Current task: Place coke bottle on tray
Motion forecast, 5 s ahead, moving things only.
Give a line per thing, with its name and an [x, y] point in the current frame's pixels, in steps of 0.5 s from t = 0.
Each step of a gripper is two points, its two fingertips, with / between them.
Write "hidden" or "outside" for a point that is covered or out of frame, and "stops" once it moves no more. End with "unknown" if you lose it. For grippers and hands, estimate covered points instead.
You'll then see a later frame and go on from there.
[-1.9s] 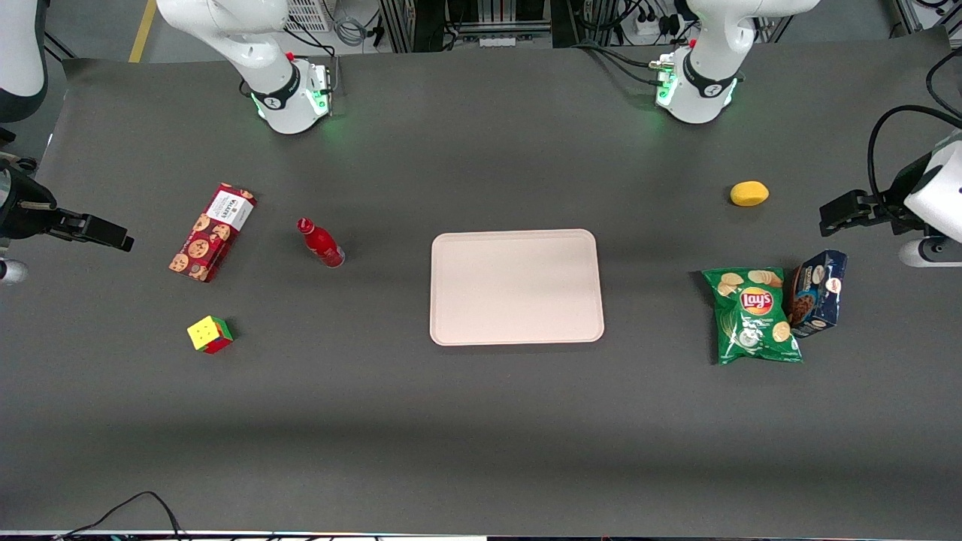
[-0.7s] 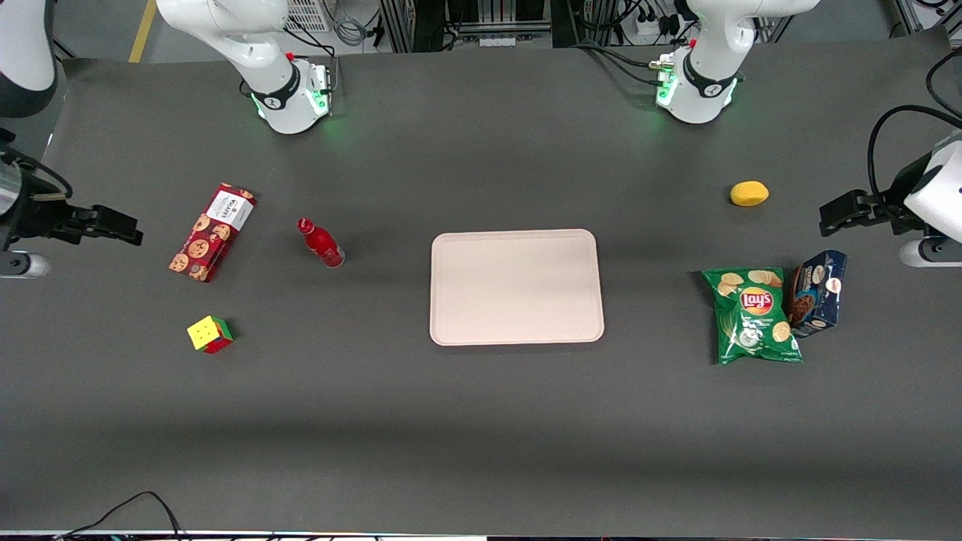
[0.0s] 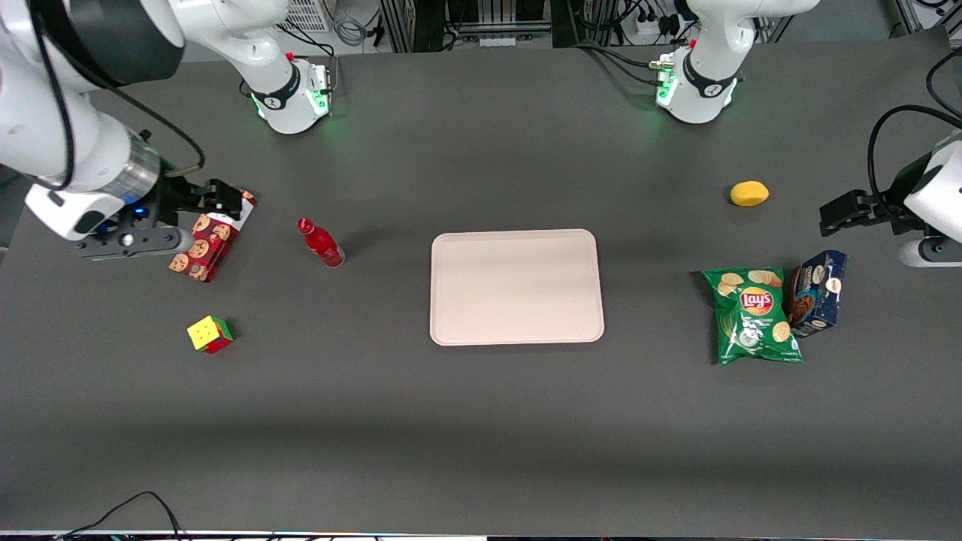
red coke bottle: [322, 243] [322, 243] [322, 243] [322, 243] [322, 243] [322, 243] [322, 243] [322, 243] [319, 241] [306, 230] [294, 219]
gripper: [179, 221]/[237, 216] [243, 237]/[295, 229] [276, 252]/[322, 244] [287, 254]/[330, 246] [288, 247]/[329, 239] [287, 245]/[328, 237] [290, 245]/[330, 237] [293, 244]/[330, 237] [302, 243]/[324, 239] [304, 242]/[322, 238] [278, 230]/[300, 226]

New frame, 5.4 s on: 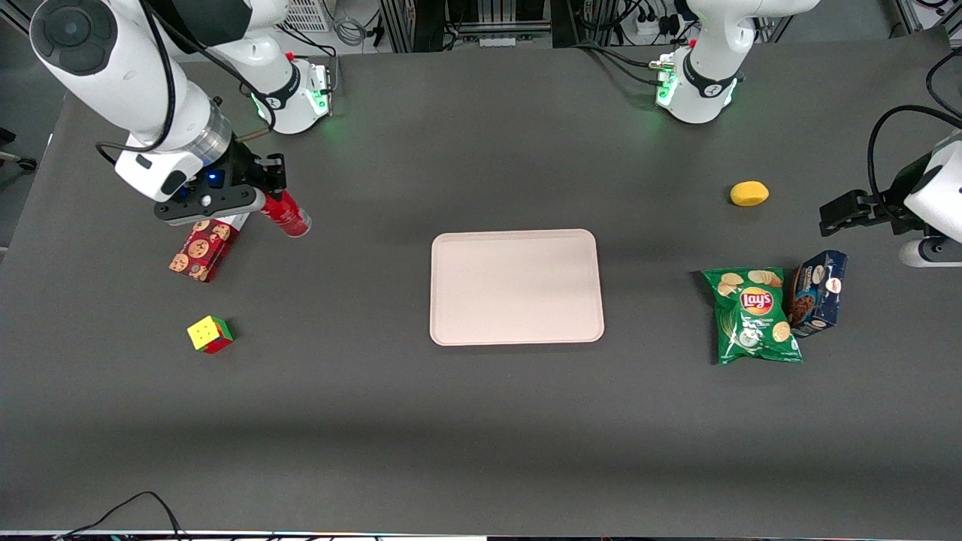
red coke bottle: [284, 210] [369, 190] [437, 221] [450, 243] [452, 258] [454, 271] stops
gripper: [253, 202]/[278, 197] [339, 173]/[363, 171] [426, 207]/[449, 207] [440, 255]/[460, 255] [443, 269]/[463, 268] [443, 271]/[463, 270] [427, 273]/[470, 272] [429, 274]/[472, 273] [416, 264]/[465, 260] [219, 210]/[282, 201] [147, 212]/[205, 208]

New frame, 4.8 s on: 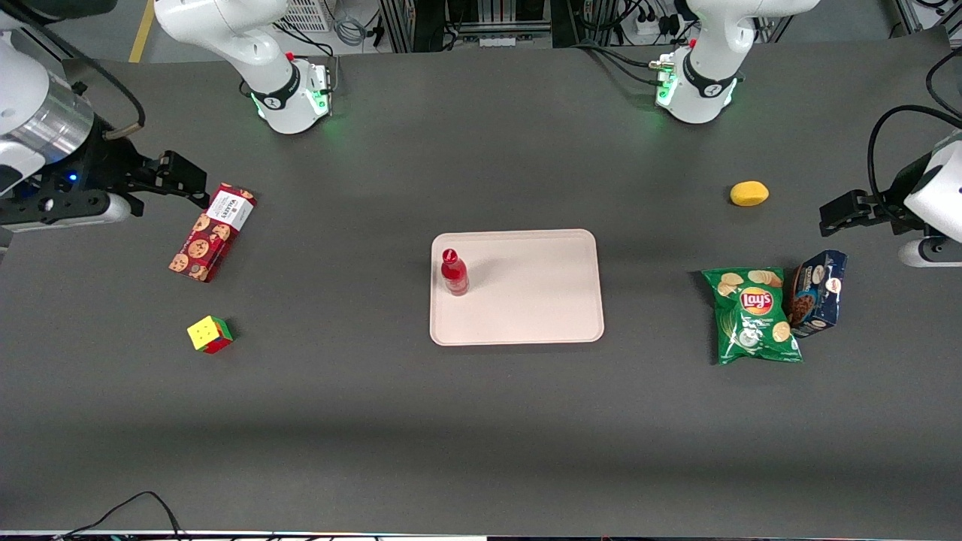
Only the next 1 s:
gripper: [147, 211]/[208, 204] [140, 211]/[195, 209] [73, 211]/[127, 218]

